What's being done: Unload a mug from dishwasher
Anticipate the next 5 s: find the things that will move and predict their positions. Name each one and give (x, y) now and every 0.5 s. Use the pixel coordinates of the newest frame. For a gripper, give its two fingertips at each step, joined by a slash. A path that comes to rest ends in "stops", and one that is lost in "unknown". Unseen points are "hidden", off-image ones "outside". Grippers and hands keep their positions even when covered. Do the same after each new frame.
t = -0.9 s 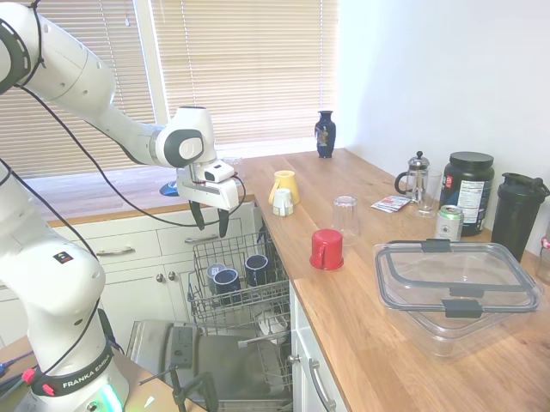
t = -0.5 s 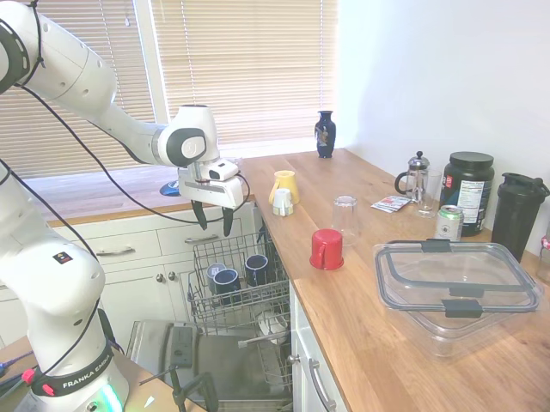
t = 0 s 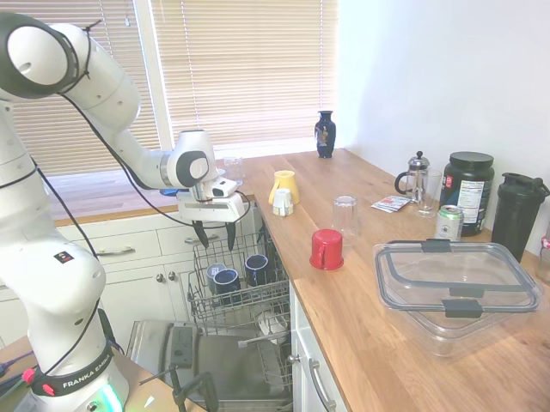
gripper: (231, 247)/(208, 245) (238, 262)/(214, 261) (244, 274)/(219, 277) (243, 282)/(219, 286) (242, 288)/(218, 295) (248, 290)/(225, 298) (247, 293)/(224, 301) (246, 296)/(224, 304) (246, 293)/(231, 298) (240, 294)/(235, 296) (237, 294)/(235, 294)

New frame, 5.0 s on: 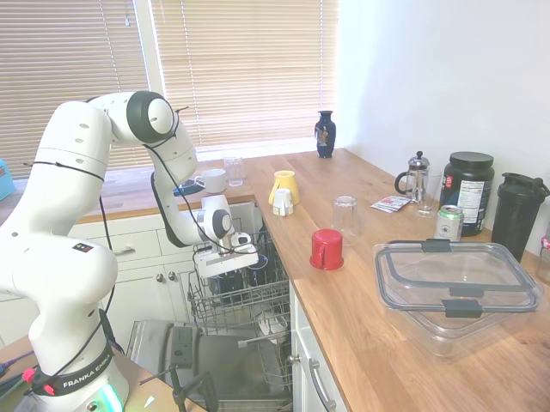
dark blue mug: (230, 282) (230, 262) (229, 243) (229, 223) (244, 212) (264, 199) (276, 200) (284, 208) (288, 210) (292, 212) (294, 213)
gripper: (237, 294)/(235, 294) (236, 283)/(235, 284) (235, 248)/(234, 249) (235, 231)/(233, 232) (248, 220)/(247, 220) (266, 209)/(264, 209) (276, 212)/(274, 212) (283, 219)/(282, 219) (289, 224)/(287, 224) (294, 226)/(292, 226) (294, 226)/(292, 226)

